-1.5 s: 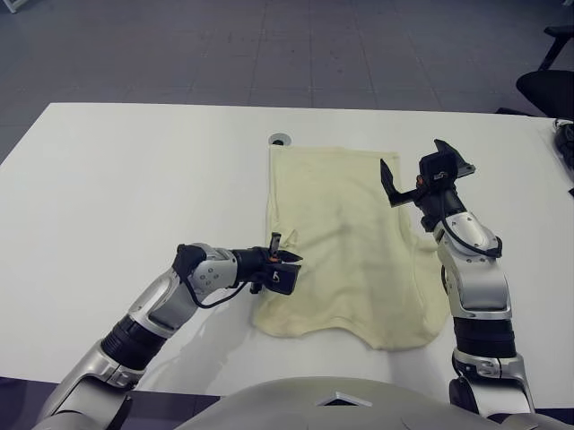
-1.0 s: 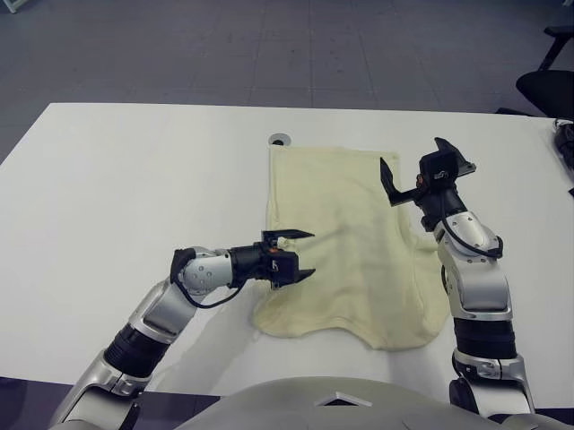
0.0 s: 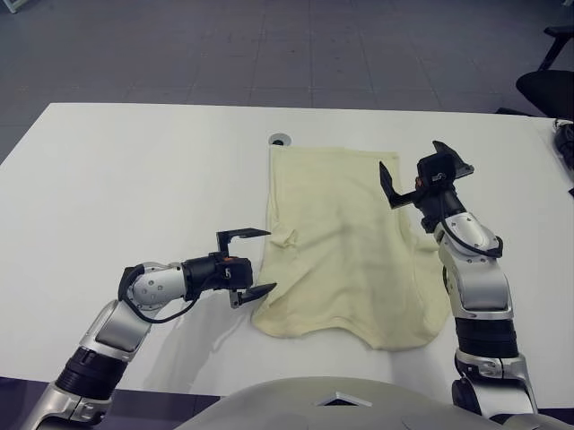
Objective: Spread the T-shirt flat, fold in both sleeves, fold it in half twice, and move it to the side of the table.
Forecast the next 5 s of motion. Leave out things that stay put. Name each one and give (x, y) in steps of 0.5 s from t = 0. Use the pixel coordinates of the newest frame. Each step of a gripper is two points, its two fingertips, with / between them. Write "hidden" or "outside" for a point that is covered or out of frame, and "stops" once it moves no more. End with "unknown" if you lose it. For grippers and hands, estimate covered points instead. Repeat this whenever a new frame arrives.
left gripper: (271, 233)/(277, 283) (260, 215)/(279, 263) (250, 196)/(281, 243) (236, 175)/(280, 218) (213, 148)/(268, 181) (212, 147)/(267, 180) stops
right gripper: (379, 161)/(433, 141) (400, 195)/(438, 163) (421, 228)/(442, 185) (444, 261)/(450, 209) (466, 289)/(463, 240) (461, 297)/(455, 257) (459, 290)/(453, 271) (458, 284)/(454, 278) (459, 288)/(455, 276) (462, 295)/(456, 273) (464, 302)/(455, 268)

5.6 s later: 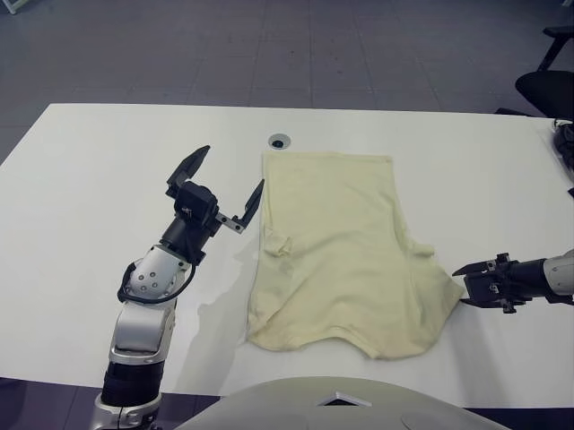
pale yellow T-shirt: (342, 259) (342, 259) (341, 259) (337, 258) (332, 256) stops
left gripper: (210, 145)/(265, 178) (210, 146)/(264, 179) (211, 146)/(265, 179) (217, 145)/(270, 179) (224, 144)/(276, 179) (227, 145)/(279, 181) (229, 146)/(280, 182) (233, 149)/(283, 186) (272, 216)/(296, 268) (285, 286)/(288, 343) (280, 297)/(281, 350)
right gripper: (459, 300)/(452, 275) (457, 293)/(454, 285) (449, 283)/(446, 279) (420, 269)/(417, 265) (379, 273)/(376, 269) (359, 266)/(356, 262) (358, 281)/(352, 265) (366, 265)/(374, 228) (376, 318)/(385, 263) (383, 358)/(385, 300) (385, 360)/(383, 313)

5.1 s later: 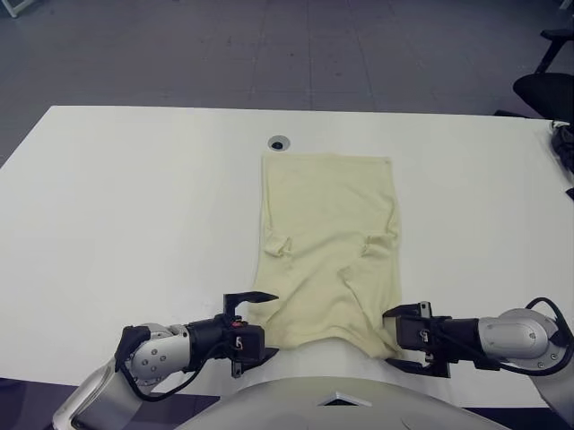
pale yellow T-shirt: (329, 255) (328, 252) (326, 250) (323, 255) (319, 280) (314, 251) (311, 240) (312, 236) (315, 235) (317, 232) (319, 230)
left gripper: (279, 297)/(280, 348) (269, 308)/(269, 332) (264, 314)/(264, 326) (260, 321)/(260, 332) (251, 327)/(253, 341) (230, 240)/(237, 251) (248, 194)/(255, 202) (262, 187)/(266, 194) (268, 185)/(275, 197) (265, 176)/(282, 201) (262, 167)/(289, 204)
right gripper: (385, 359)/(382, 315) (387, 342)/(386, 322) (394, 327)/(392, 317) (405, 325)/(401, 314) (415, 340)/(410, 326) (398, 248)/(400, 236) (368, 214)/(372, 204) (367, 209)/(372, 200) (362, 206)/(370, 191) (360, 201)/(374, 175) (358, 195)/(378, 159)

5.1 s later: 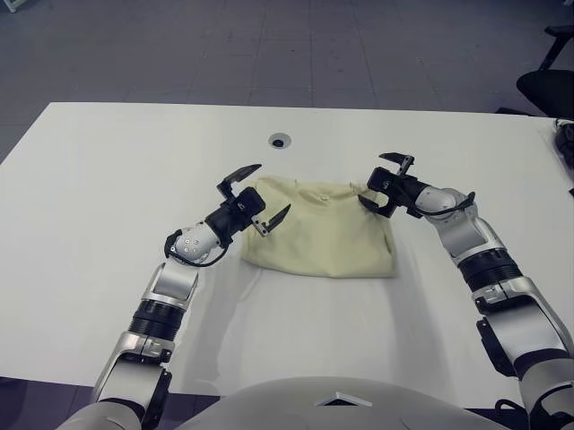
pale yellow T-shirt: (319, 229) (317, 234) (314, 238) (308, 255) (297, 291) (297, 291) (300, 282) (310, 259) (320, 254) stops
left gripper: (262, 165)/(291, 204) (250, 164)/(281, 204) (239, 163)/(271, 204) (223, 154)/(259, 194) (199, 130)/(246, 168) (195, 129)/(243, 165) (195, 128)/(243, 163) (205, 131)/(250, 168) (231, 162)/(265, 204) (264, 226)/(276, 281) (268, 272)/(261, 323)
right gripper: (358, 194)/(378, 156) (364, 203)/(380, 163) (371, 212)/(381, 170) (367, 253)/(370, 205) (348, 342)/(342, 284) (303, 279)/(310, 231) (278, 229)/(295, 189) (295, 211)/(313, 171) (314, 194)/(337, 155) (336, 181)/(369, 135) (369, 331)/(370, 277)

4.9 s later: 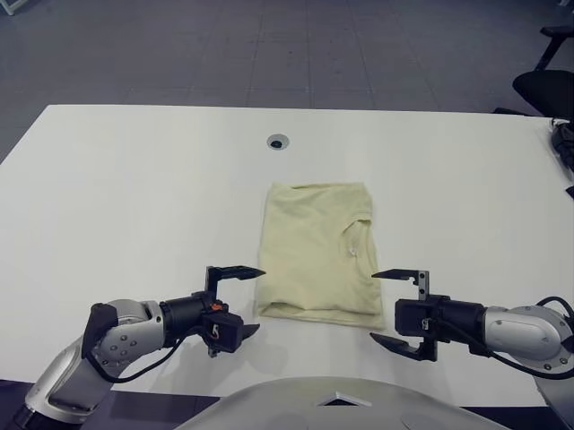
pale yellow T-shirt: (318, 254) (318, 254) (318, 254) (318, 254) (319, 255) (323, 276) (328, 298) (332, 284) (331, 279) (329, 266) (323, 256)
left gripper: (266, 272)/(260, 324) (274, 272)/(265, 320) (273, 284)/(266, 317) (270, 297)/(268, 310) (272, 303)/(270, 309) (265, 315)/(264, 322) (256, 320)/(255, 327) (265, 265)/(264, 271) (276, 232)/(277, 238) (277, 221)/(278, 227) (273, 203)/(277, 209)
right gripper: (370, 333)/(371, 276) (368, 323)/(367, 279) (370, 316)/(368, 298) (370, 310)/(368, 301) (370, 313)/(368, 304) (387, 331)/(385, 319) (408, 342)/(408, 327) (396, 297)/(403, 283) (383, 266)/(391, 254) (376, 243)/(385, 231) (368, 233)/(378, 220)

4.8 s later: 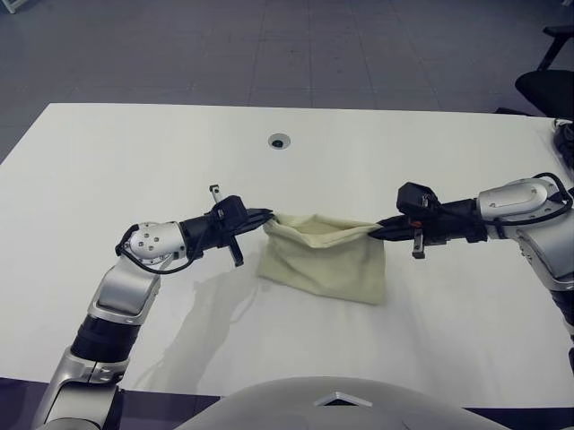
left gripper: (273, 211)/(274, 216) (273, 191)/(281, 200) (274, 171)/(289, 184) (265, 183)/(286, 205) (255, 204)/(278, 235) (247, 220)/(271, 259) (247, 219)/(270, 258) (247, 217)/(270, 256) (244, 212)/(269, 249) (235, 194)/(268, 226) (234, 195)/(266, 228)
right gripper: (368, 234)/(377, 222) (368, 232)/(380, 216) (369, 229)/(384, 210) (362, 217)/(390, 192) (350, 217)/(380, 192) (341, 216)/(373, 191) (351, 213)/(381, 187) (370, 226)/(392, 187) (375, 219)/(397, 178) (340, 171)/(376, 132) (316, 183)/(348, 150)

